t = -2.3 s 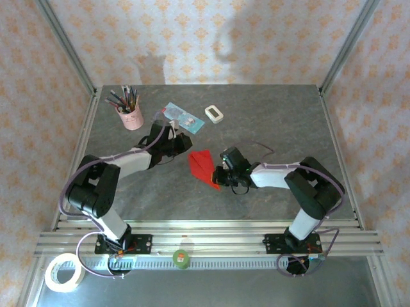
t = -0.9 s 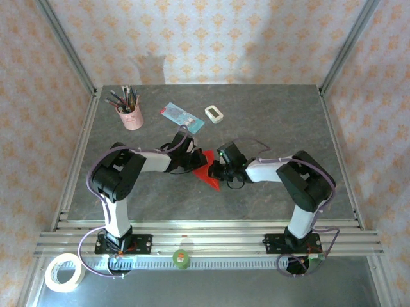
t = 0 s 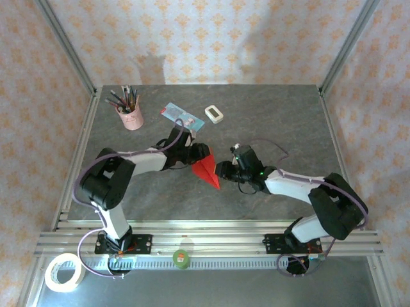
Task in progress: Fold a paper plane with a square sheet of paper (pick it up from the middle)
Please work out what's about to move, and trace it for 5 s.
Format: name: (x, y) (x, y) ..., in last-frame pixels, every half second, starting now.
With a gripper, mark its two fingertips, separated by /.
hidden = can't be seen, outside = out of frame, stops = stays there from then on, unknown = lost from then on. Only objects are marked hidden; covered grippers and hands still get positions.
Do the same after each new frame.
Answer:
red folded paper: (206, 166) (205, 165) (204, 165) (205, 155) (208, 142) (206, 142) (206, 141) (204, 140) (192, 134) (177, 133) (190, 144)
robot's left gripper: (204, 156)/(209, 153) (178, 158)/(188, 149) (177, 158)/(189, 147) (182, 155)/(193, 145) (202, 150)/(207, 146) (208, 145)/(210, 143) (209, 145)/(209, 144) (207, 147)/(208, 147) (195, 136)/(196, 136) (185, 139)/(185, 140) (193, 153)/(193, 153)
robot's right gripper: (216, 170)/(221, 171) (213, 162)/(217, 164) (210, 163)/(212, 163) (210, 154)/(210, 154) (213, 140)/(213, 140) (211, 140)/(211, 140) (212, 142)/(212, 142) (216, 139)/(218, 141) (231, 138)/(237, 143) (247, 135)/(257, 142) (256, 139)/(267, 147)

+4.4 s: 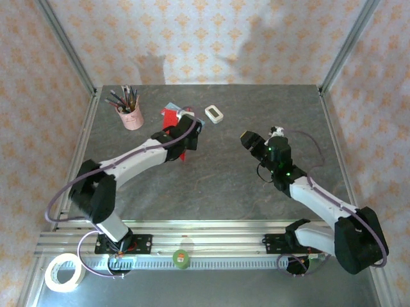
red folded paper: (175, 131) (188, 142) (201, 152) (203, 153) (205, 154) (206, 157) (203, 155) (202, 155) (208, 157) (216, 161) (216, 161)
robot's left gripper: (186, 135)/(186, 135) (191, 150)/(191, 150) (195, 156)/(195, 157) (196, 156)/(201, 159) (213, 166)/(222, 170) (197, 158)/(207, 157) (194, 158)/(202, 156) (190, 158)/(197, 156) (200, 163)/(204, 160) (205, 166)/(209, 163) (205, 166)/(209, 163)
robot's right gripper: (244, 134)/(253, 141) (254, 138)/(265, 146) (259, 140)/(269, 149) (257, 141)/(267, 150) (256, 140)/(267, 151) (253, 139)/(265, 151) (246, 142)/(259, 154) (239, 146)/(250, 155) (230, 155)/(237, 163) (226, 163)/(230, 170) (224, 170)/(227, 174)

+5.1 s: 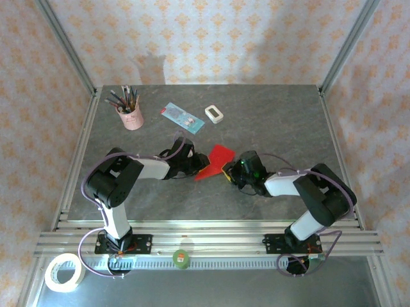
red folded paper: (216, 161) (216, 161) (216, 161) (216, 161) (217, 160) (222, 157) (225, 156) (227, 156) stops
robot's left gripper: (205, 166)/(209, 163) (205, 166)/(209, 164) (205, 166)/(209, 163) (205, 166)/(209, 163) (202, 165)/(209, 162) (202, 157)/(216, 159) (212, 161)/(224, 171) (219, 164)/(224, 173) (221, 165)/(224, 169) stops
robot's right gripper: (223, 169)/(226, 173) (221, 167)/(223, 170) (221, 166)/(222, 169) (220, 167)/(221, 169) (221, 166)/(222, 166) (228, 162)/(229, 162) (232, 160)/(232, 160) (232, 161)/(232, 161) (232, 161)/(232, 161) (238, 154)/(242, 164) (240, 154)/(247, 165)

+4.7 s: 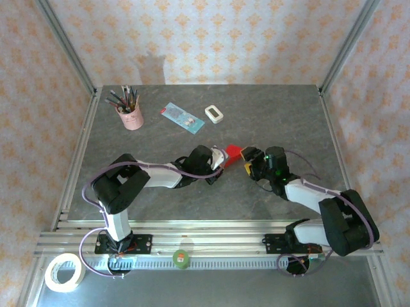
robot's right gripper: (242, 153)/(246, 164) (238, 156)/(247, 167) (233, 158)/(244, 165) (231, 158)/(242, 164) stops

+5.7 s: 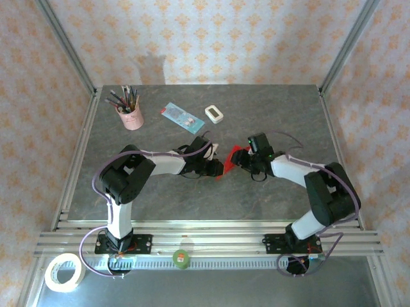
robot's right gripper: (233, 160)/(243, 165) (228, 159)/(231, 161) (227, 158)/(229, 160) (225, 156)/(227, 157) (228, 157)/(230, 158) (228, 158)/(230, 159) (227, 158)/(229, 159) (227, 158)/(229, 159) (226, 158)/(227, 158) stops

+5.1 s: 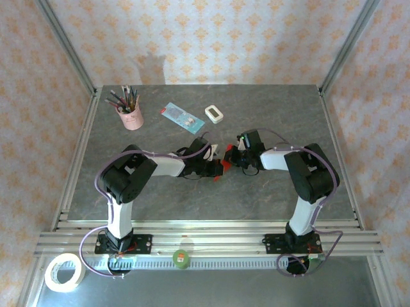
robot's left gripper: (223, 172)/(224, 172) (223, 172)/(223, 172) (221, 174)/(221, 174) (216, 178)/(216, 178) (213, 181)/(213, 181) (209, 170)/(209, 170) (217, 171)/(217, 171) (217, 175)/(217, 175) (217, 175)/(217, 175) (219, 170)/(219, 170) (221, 166)/(221, 166)

